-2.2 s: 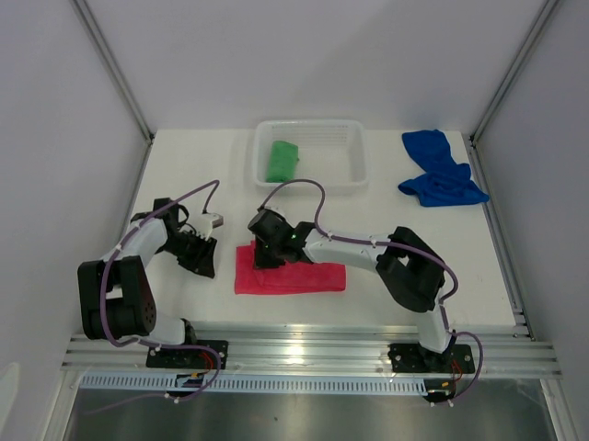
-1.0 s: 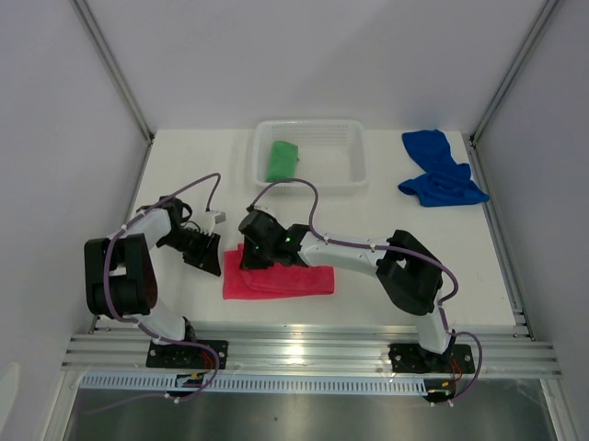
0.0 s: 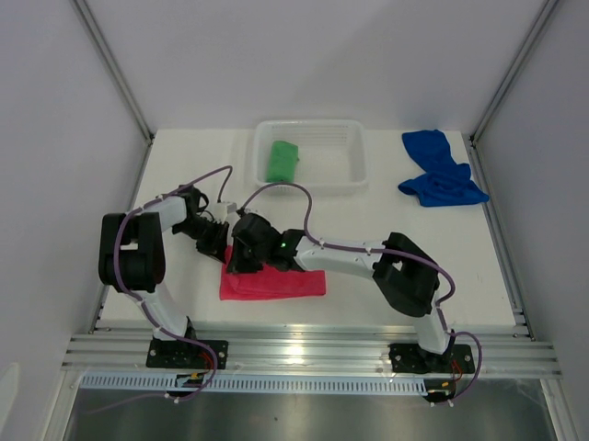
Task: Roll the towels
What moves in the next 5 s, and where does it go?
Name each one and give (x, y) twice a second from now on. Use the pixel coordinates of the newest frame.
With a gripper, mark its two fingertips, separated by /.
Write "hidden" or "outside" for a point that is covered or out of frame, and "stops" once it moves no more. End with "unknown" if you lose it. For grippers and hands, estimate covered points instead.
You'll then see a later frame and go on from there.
robot's left gripper: (229, 262)/(229, 262) (221, 258)/(227, 259) (207, 246)/(216, 248) (218, 250)/(228, 254) (225, 257)/(226, 258) (226, 255)/(226, 255) (230, 249)/(230, 249) (225, 242)/(228, 243) (214, 248)/(223, 253) (221, 273)/(224, 275) (220, 280)/(220, 280)
robot's right gripper: (228, 271)/(228, 271) (221, 281)/(227, 281) (226, 270)/(237, 269) (318, 253)/(330, 254) (314, 250)/(322, 251) (324, 248)/(324, 248) (324, 245)/(330, 246) (321, 245)/(321, 245) (319, 245)/(325, 246) (320, 246)/(326, 247) (314, 244)/(321, 245)

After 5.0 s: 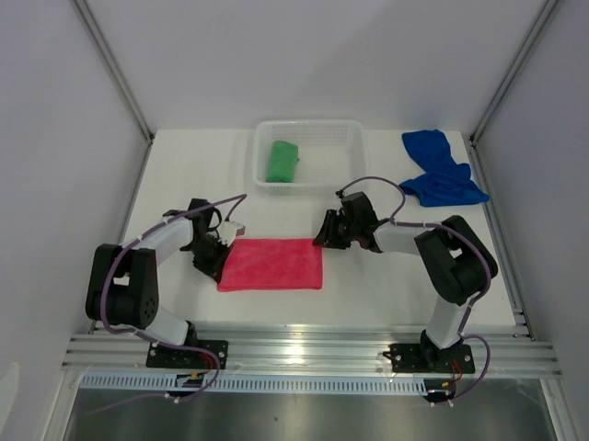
red towel: (271, 264) (277, 267) (281, 273) (285, 279) (288, 282) (293, 279) (311, 268) stops
robot's left gripper: (219, 281)/(219, 281) (215, 275)/(220, 278) (214, 267)/(221, 272) (204, 262)/(212, 266) (199, 261)/(209, 265) (202, 263)/(210, 266) (211, 258)/(219, 262) (250, 272)/(253, 288) (292, 295)/(288, 314) (294, 306)/(290, 322) (295, 310)/(295, 310)
robot's right gripper: (314, 243)/(320, 244) (326, 252)/(326, 252) (338, 287)/(344, 288) (292, 229)/(303, 222) (267, 242)/(274, 235) (275, 234)/(275, 234) (334, 226)/(334, 226) (345, 202)/(354, 202) (362, 228)/(374, 223) (354, 241)/(364, 235) (351, 248)/(360, 241)

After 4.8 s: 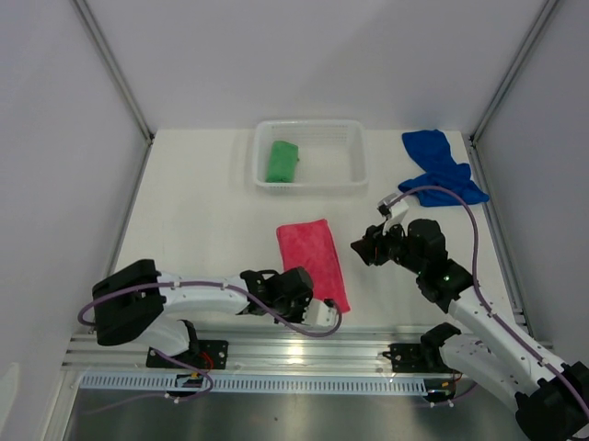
robot's left gripper: (298, 314)/(298, 314) (285, 300)/(285, 300) (280, 298)/(280, 298) (281, 293)/(281, 293) (279, 293)/(279, 293) (278, 293)/(278, 293) (277, 295)/(277, 295) (271, 303)/(271, 303) (275, 290)/(275, 290) (278, 281)/(278, 281) (280, 276)/(280, 276)
robot's right gripper: (351, 244)/(361, 238) (350, 265)/(356, 253) (326, 306)/(326, 293) (323, 308)/(324, 293) (316, 309)/(320, 296) (314, 317)/(317, 303) (313, 306)/(313, 305) (312, 310)/(312, 310) (316, 296)/(316, 296) (322, 284)/(327, 278) (306, 290)/(306, 289)

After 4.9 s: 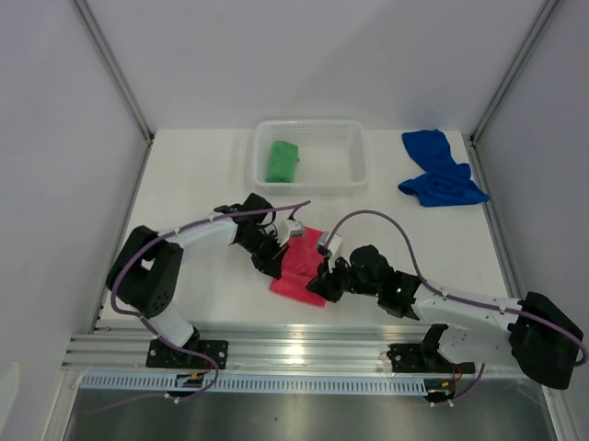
red towel: (305, 266) (305, 266) (306, 262) (307, 261) (307, 260) (302, 261) (296, 264) (294, 266) (292, 268) (291, 270) (289, 277)
robot's left gripper: (280, 277)/(280, 277) (279, 274)/(282, 278) (275, 249)/(278, 259) (286, 277)/(283, 292) (286, 282)/(285, 287) (278, 286)/(278, 286) (276, 289)/(276, 289) (275, 292)/(275, 292) (275, 292)/(275, 292) (274, 292)/(274, 292) (267, 301)/(267, 302)
robot's right gripper: (307, 286)/(308, 284) (307, 288)/(307, 288) (311, 283)/(311, 283) (311, 282)/(311, 282) (312, 282)/(313, 282) (321, 271)/(325, 266) (315, 302)/(318, 289) (312, 297)/(316, 276) (310, 301)/(314, 283) (312, 294)/(312, 294) (307, 298)/(307, 298)

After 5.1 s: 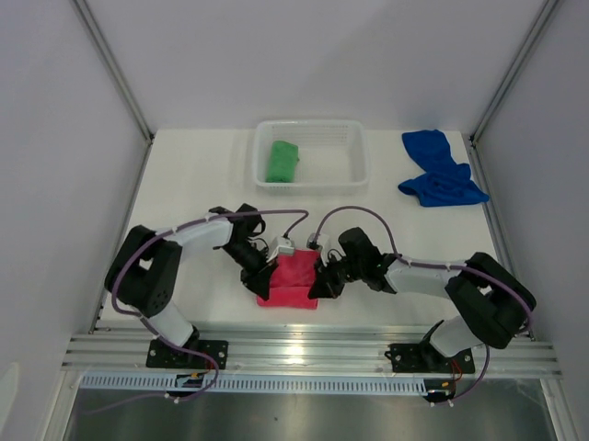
red towel: (289, 278) (294, 270) (295, 271) (294, 273) (294, 271) (295, 267) (295, 265) stops
robot's left gripper: (268, 296)/(268, 298) (269, 282)/(271, 288) (266, 289)/(266, 289) (269, 280)/(270, 281) (259, 251)/(263, 258) (277, 278)/(275, 293) (280, 274)/(277, 288) (282, 270)/(280, 282) stops
robot's right gripper: (309, 294)/(309, 294) (313, 287)/(313, 287) (307, 299)/(307, 299) (314, 289)/(314, 289) (315, 283)/(315, 283) (314, 280)/(314, 280) (313, 279)/(316, 278) (323, 269)/(330, 261) (312, 300)/(316, 282) (310, 298)/(312, 280) (311, 285)/(312, 281)

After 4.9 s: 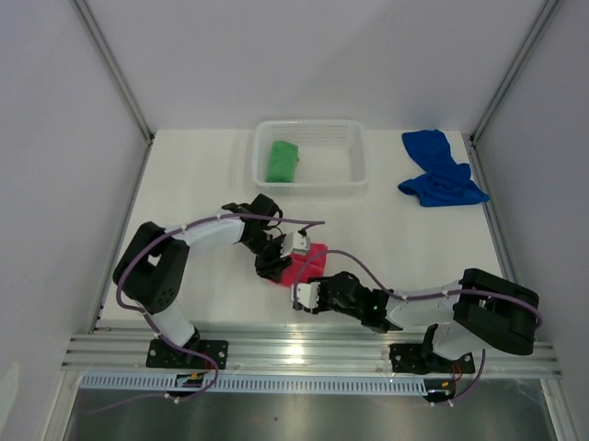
red towel: (299, 263) (296, 267) (295, 276) (296, 280) (299, 279) (301, 278) (301, 278) (288, 294) (285, 294) (284, 292) (285, 289)
robot's left gripper: (281, 272)/(280, 282) (272, 277)/(271, 289) (265, 279)/(264, 292) (273, 278)/(270, 296) (272, 271)/(270, 291) (281, 277)/(275, 298) (282, 284)/(282, 285) (271, 300)/(271, 300) (268, 299)/(268, 299) (267, 298)/(267, 298) (269, 294)/(269, 294)
robot's right gripper: (311, 290)/(313, 279) (311, 283)/(311, 282) (310, 298)/(310, 297) (312, 295)/(312, 294) (312, 294)/(312, 294) (313, 294)/(313, 294) (312, 294)/(312, 293) (309, 297)/(309, 297) (310, 297)/(316, 289) (320, 286)/(337, 257) (317, 289)/(336, 262)

